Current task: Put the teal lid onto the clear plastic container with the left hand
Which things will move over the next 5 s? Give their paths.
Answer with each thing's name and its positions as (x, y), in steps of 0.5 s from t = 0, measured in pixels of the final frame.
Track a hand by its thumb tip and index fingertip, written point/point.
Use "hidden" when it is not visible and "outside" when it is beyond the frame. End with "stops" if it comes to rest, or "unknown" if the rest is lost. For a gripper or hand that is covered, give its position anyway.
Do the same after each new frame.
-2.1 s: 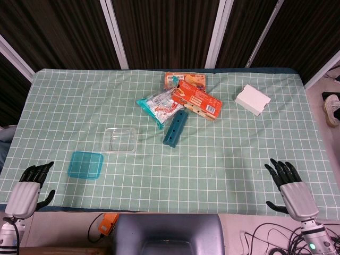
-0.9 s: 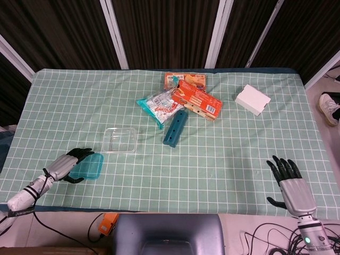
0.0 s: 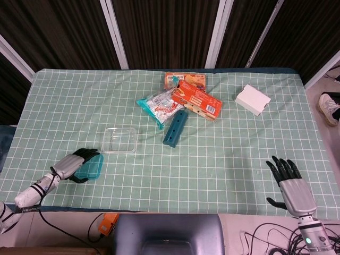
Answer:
teal plastic lid: (86, 165) (86, 165) (85, 165) (84, 165) (82, 166) (83, 160) (91, 147) (112, 140) (117, 138) stops
left robot hand: (88, 179)/(100, 154) (90, 179)/(101, 153) (91, 179)/(101, 153) (90, 178)/(100, 152) (87, 179)/(98, 153) (88, 175)/(98, 146) (97, 162)/(105, 131) (118, 153)/(125, 123) (125, 151)/(131, 123) (124, 153)/(131, 126) (125, 154)/(132, 126)

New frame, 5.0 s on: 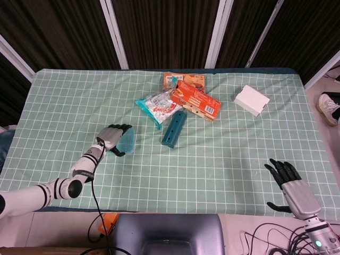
left robot hand: (125, 154)/(132, 126) (124, 154)/(131, 127) (124, 154)/(130, 127) (124, 154)/(130, 127) (123, 154)/(129, 126) (124, 153)/(130, 125) (120, 161)/(128, 132) (120, 167)/(129, 140) (119, 169)/(129, 142) (119, 169)/(129, 141) (113, 167)/(122, 138)

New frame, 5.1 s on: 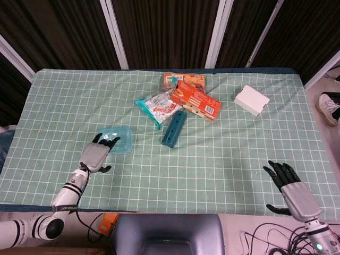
left robot hand: (111, 166)/(120, 138) (107, 168)/(115, 139) (105, 168)/(113, 139) (107, 164)/(115, 135) (110, 155)/(117, 126) (109, 152)/(115, 125) (110, 150)/(115, 125) (107, 150)/(113, 126) (107, 148)/(113, 126) stops

